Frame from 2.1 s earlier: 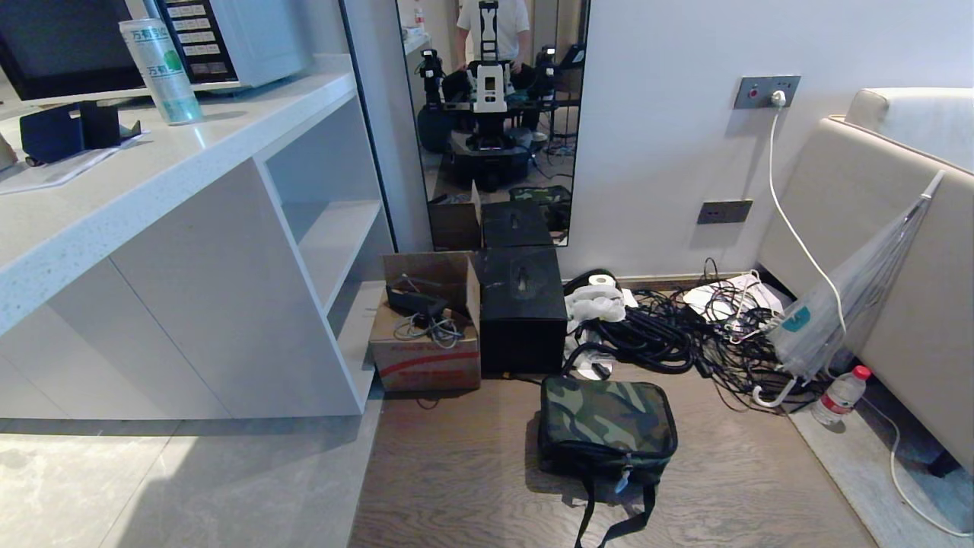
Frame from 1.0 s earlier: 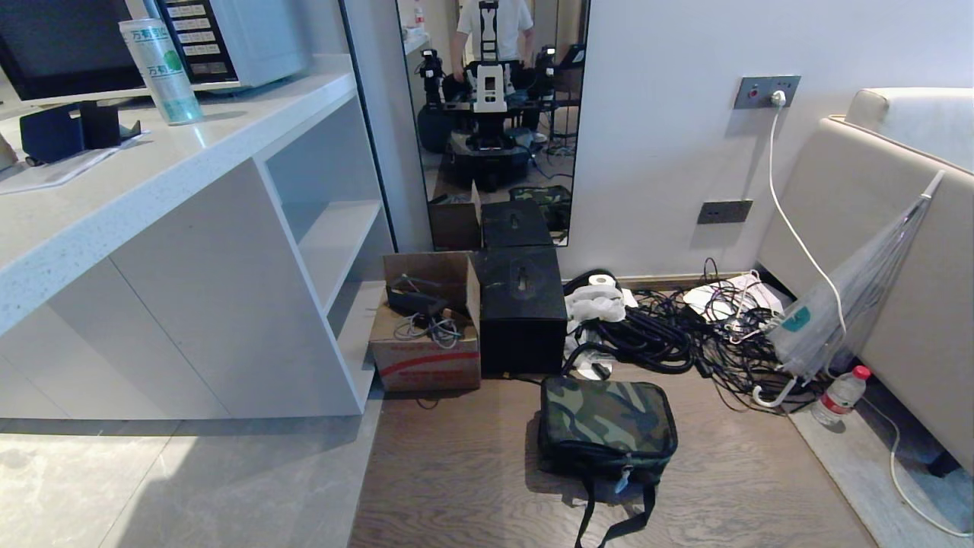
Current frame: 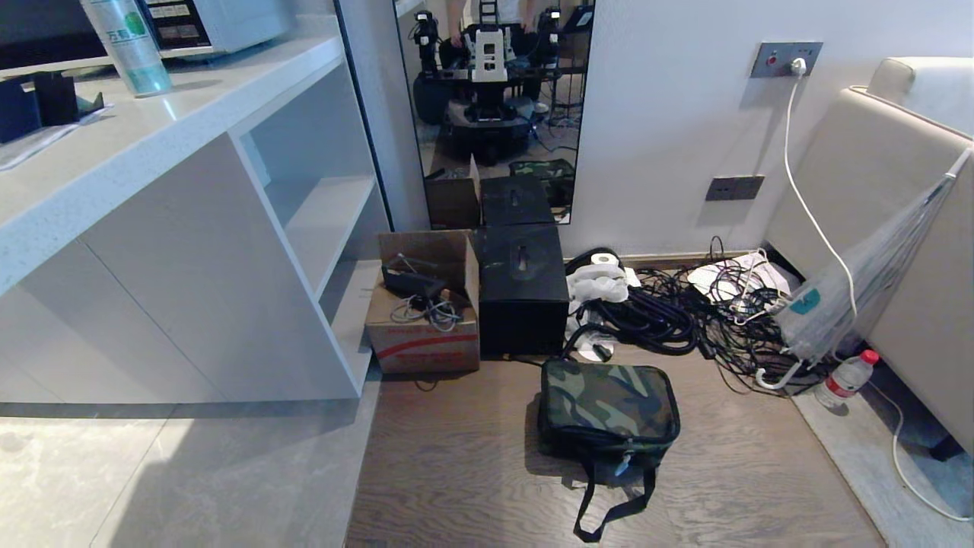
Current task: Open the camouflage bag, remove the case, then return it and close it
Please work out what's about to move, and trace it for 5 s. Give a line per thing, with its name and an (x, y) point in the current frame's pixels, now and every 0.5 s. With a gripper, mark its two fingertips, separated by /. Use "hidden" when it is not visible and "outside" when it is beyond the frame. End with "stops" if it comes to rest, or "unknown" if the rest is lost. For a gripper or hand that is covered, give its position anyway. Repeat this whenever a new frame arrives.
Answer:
camouflage bag: (607, 419) (610, 396) (614, 374) (619, 351) (626, 328) (634, 306) (645, 283) (660, 261) (672, 245) (674, 244) (676, 254)

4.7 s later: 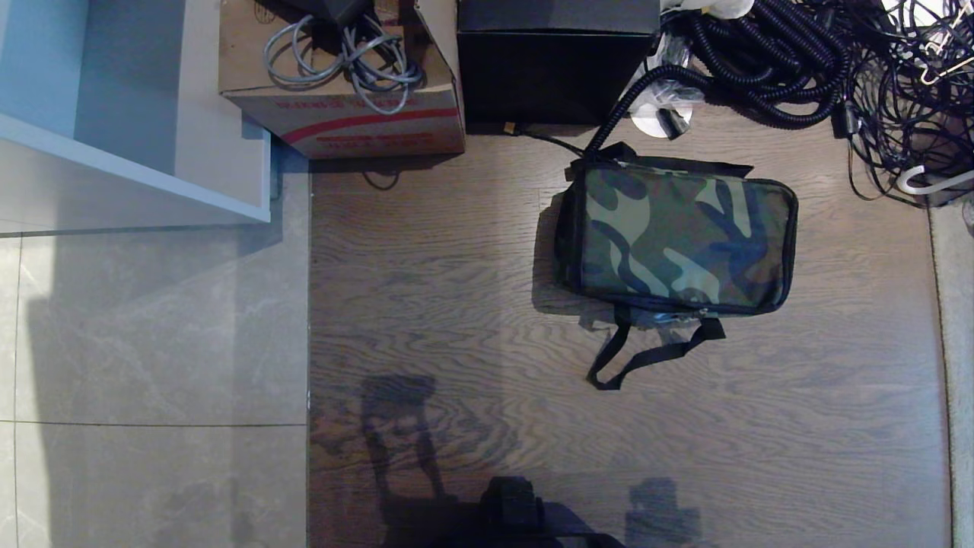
camouflage bag: (674, 244) (677, 263) stops
robot's right gripper: outside outside outside outside outside (944, 509)/(946, 509) (772, 371)/(773, 372) (699, 347)/(719, 353) (671, 359)/(710, 371) (657, 335)/(699, 351) (658, 330)/(705, 342)

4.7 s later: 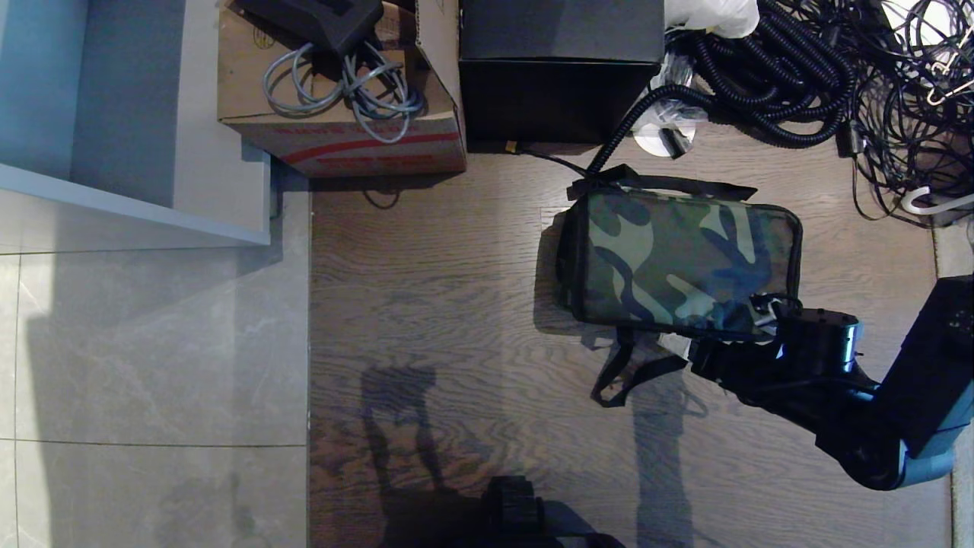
robot's right gripper: (656, 333)/(699, 349) (657, 330)/(705, 342) (656, 333)/(705, 343) (668, 334)/(690, 337) (679, 338)/(681, 339) (694, 353)/(696, 353) (729, 357)/(731, 357) (755, 355)/(756, 355) (776, 362)/(777, 361) (786, 346)/(787, 345) (795, 325)/(797, 325)

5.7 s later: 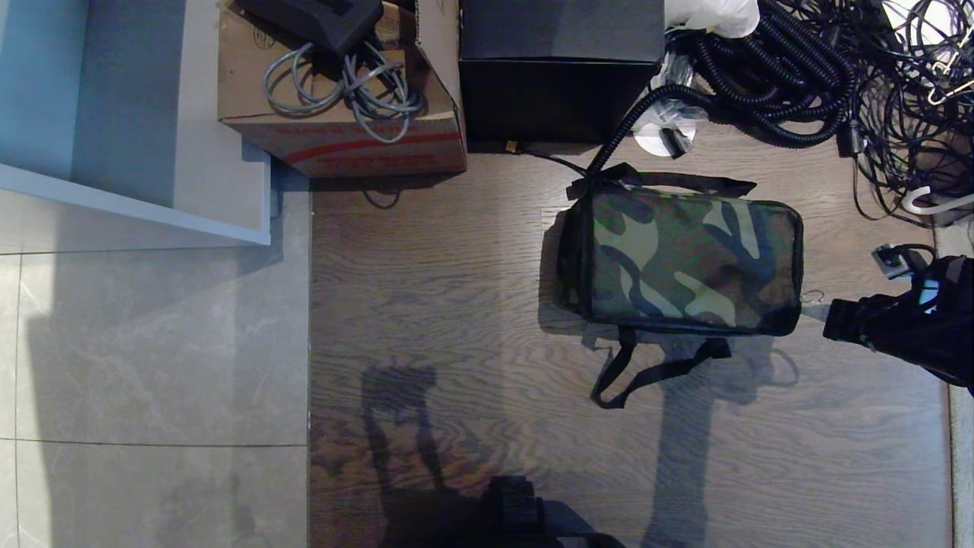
camouflage bag: (680, 262) (680, 261) (679, 261) (669, 268) (648, 276) (641, 268) stops
robot's right gripper: (795, 298)/(797, 298) (793, 272)/(795, 272) (787, 257)/(788, 257) (762, 264)/(763, 265) (721, 312)/(722, 313) (744, 284)/(745, 285) (756, 277)/(757, 277) (765, 260)/(766, 261) (771, 251)/(772, 251) (770, 261)/(771, 261) (762, 275)/(780, 281)

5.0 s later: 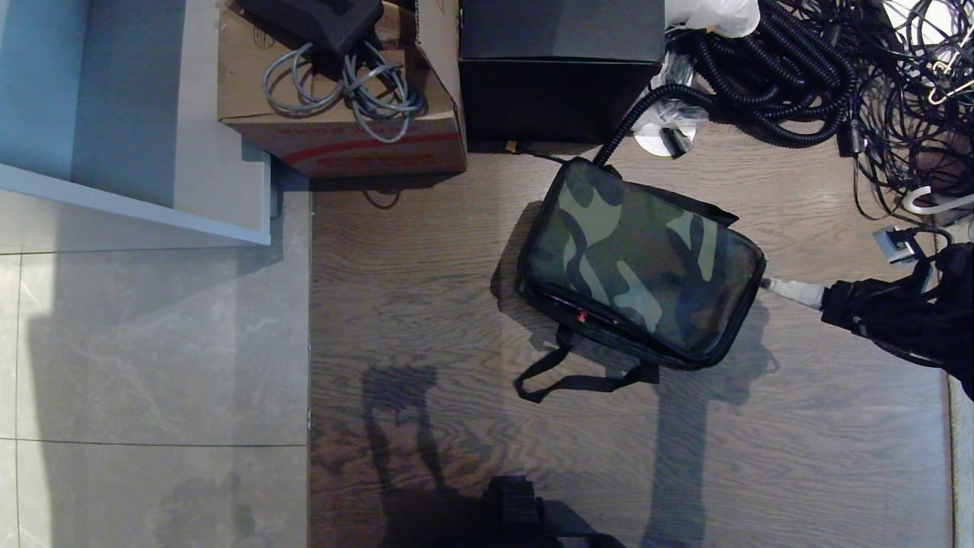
camouflage bag: (639, 266) (639, 266) (639, 266) (639, 266) (639, 266) (639, 266) (639, 265) (638, 262) (647, 252) (660, 230) (665, 207)
robot's right gripper: (762, 275)/(780, 281) (782, 304)/(796, 318) (765, 313)/(773, 340) (741, 296)/(750, 322) (722, 286)/(731, 314) (716, 277)/(731, 305) (714, 277)/(725, 302) (720, 283)/(720, 284) (754, 213)/(754, 214) (799, 140)/(796, 158) (836, 103)/(828, 141)

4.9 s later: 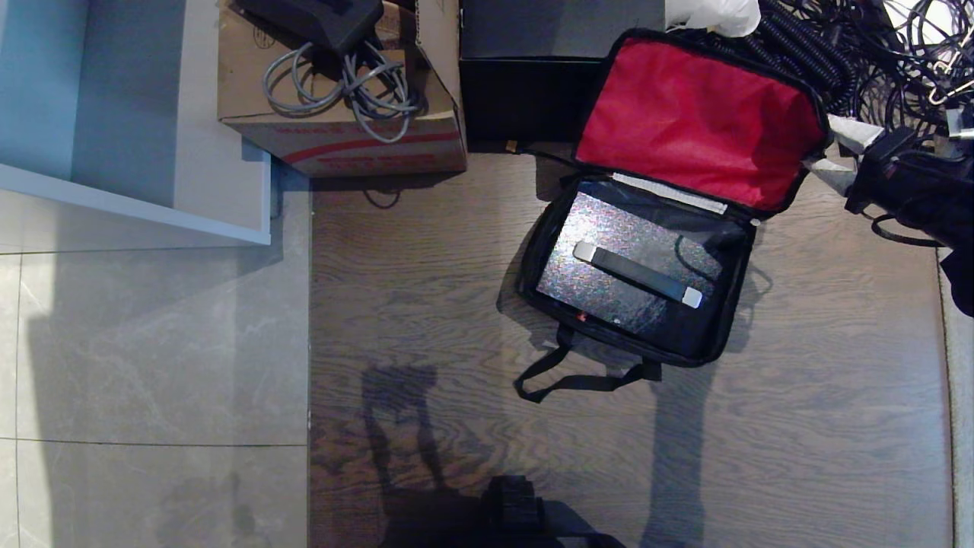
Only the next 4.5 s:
camouflage bag: (667, 205) (654, 218) stops
robot's right gripper: (825, 108)/(817, 144) (901, 83)/(885, 131) (925, 190)/(924, 192) (888, 404)/(889, 404) (943, 543)/(945, 542) outside outside stops

